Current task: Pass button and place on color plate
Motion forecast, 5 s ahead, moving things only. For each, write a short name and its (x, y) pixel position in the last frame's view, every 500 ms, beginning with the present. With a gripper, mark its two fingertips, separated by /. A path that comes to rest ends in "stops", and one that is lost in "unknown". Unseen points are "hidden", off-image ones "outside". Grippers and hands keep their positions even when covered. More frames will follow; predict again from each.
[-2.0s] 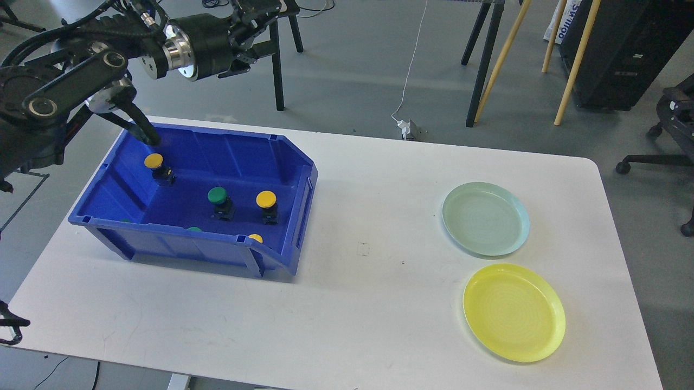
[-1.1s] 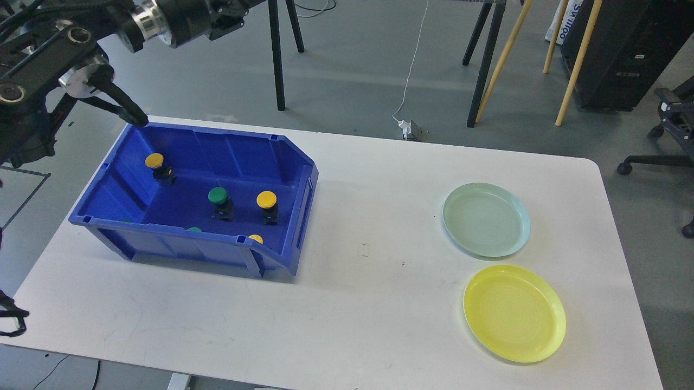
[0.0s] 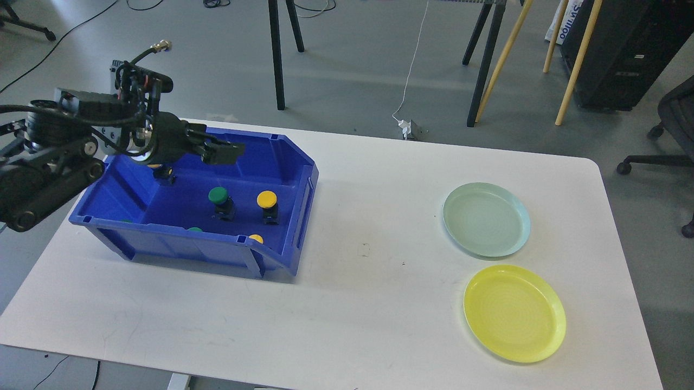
green push button: (220, 203) (220, 203) (222, 203) (222, 203) (195, 173) (281, 44) (422, 20) (435, 27) (454, 36) stops
robot's left gripper: (232, 145)/(195, 131) (223, 195)/(187, 180) (235, 204)/(204, 194) (227, 203)/(217, 200) (194, 183)/(185, 181) (250, 52)/(243, 56) (404, 6)/(398, 17) (419, 17)/(413, 28) (447, 29)/(441, 41) stops
robot's right gripper: outside outside outside outside outside outside/(661, 48) outside/(526, 53) (509, 11)/(475, 65) (473, 3)/(444, 51) (451, 19)/(443, 33) (445, 22)/(442, 27)

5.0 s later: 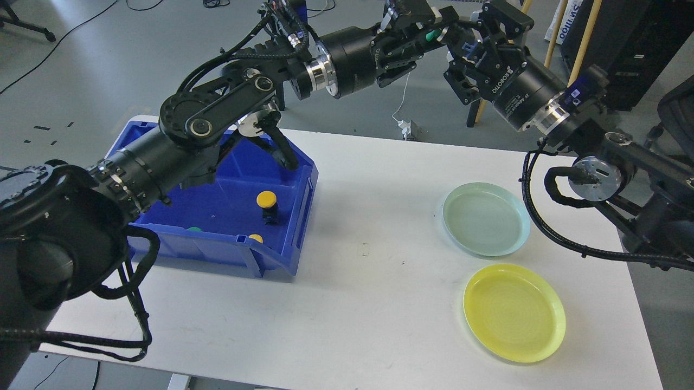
green push button: (454, 38) (446, 31) (443, 28) (445, 32) (487, 79) (497, 173) (482, 204) (460, 201) (466, 206) stops
robot's left gripper: (448, 29)/(443, 41) (436, 20)/(432, 33) (434, 14)/(431, 28) (429, 2)/(417, 50) outside/(378, 47) outside/(282, 27) outside/(276, 32) (237, 115)/(205, 117) (268, 199)/(239, 173) (266, 219)/(239, 194) (277, 207)/(259, 192)
robot's right gripper: (445, 22)/(442, 27) (464, 4)/(442, 44) (453, 11)/(443, 28) (449, 16)/(444, 25) (487, 27)/(482, 38) (521, 170)/(521, 184) (504, 184)/(507, 209) (569, 135)/(562, 168) (632, 123)/(621, 159) (640, 127)/(630, 163) (638, 131)/(629, 167)

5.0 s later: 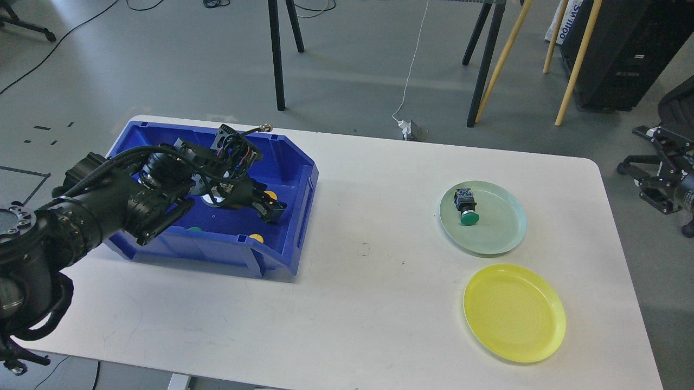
yellow push button: (269, 207) (256, 199) (244, 151) (340, 46) (399, 9) (405, 5) (406, 4) (410, 5) (434, 34) (532, 185) (550, 288)
robot's left gripper: (277, 208)/(259, 192) (258, 201)/(253, 196) (229, 158)/(221, 155) (326, 39)/(320, 43) outside/(382, 3) outside/(386, 5) outside/(389, 3) outside/(376, 18) outside/(376, 25) outside outside
robot's right gripper: (638, 130)/(629, 166) (638, 134)/(629, 170) (620, 101)/(609, 138) (565, 22)/(544, 66) outside/(451, 42) outside/(424, 20) outside/(416, 2) outside (439, 3)/(437, 7) (545, 176)/(544, 180) (557, 275)/(558, 295)

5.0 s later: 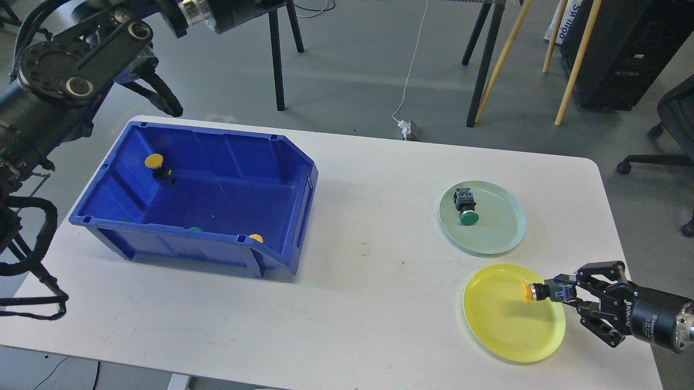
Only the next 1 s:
yellow push button: (550, 290) (530, 297) (532, 299)
robot's right gripper: (557, 274)/(558, 296) (563, 224)/(559, 268) (596, 41)/(576, 92)

